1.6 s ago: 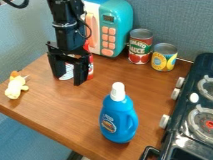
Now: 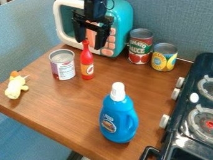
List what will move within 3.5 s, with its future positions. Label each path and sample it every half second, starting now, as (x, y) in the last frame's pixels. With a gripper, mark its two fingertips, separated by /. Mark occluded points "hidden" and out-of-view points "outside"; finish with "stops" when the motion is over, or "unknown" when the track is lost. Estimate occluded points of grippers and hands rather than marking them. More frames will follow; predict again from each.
red hot sauce bottle: (87, 62) (87, 62) (88, 62) (87, 62) (79, 60) (57, 76) (49, 80) (42, 84)
black robot gripper: (80, 42)/(97, 49) (78, 44)/(96, 52) (82, 49)/(96, 55) (83, 50)/(91, 53) (73, 47)/(81, 50) (51, 63)/(59, 66) (39, 69)/(47, 72) (29, 73)/(37, 77)

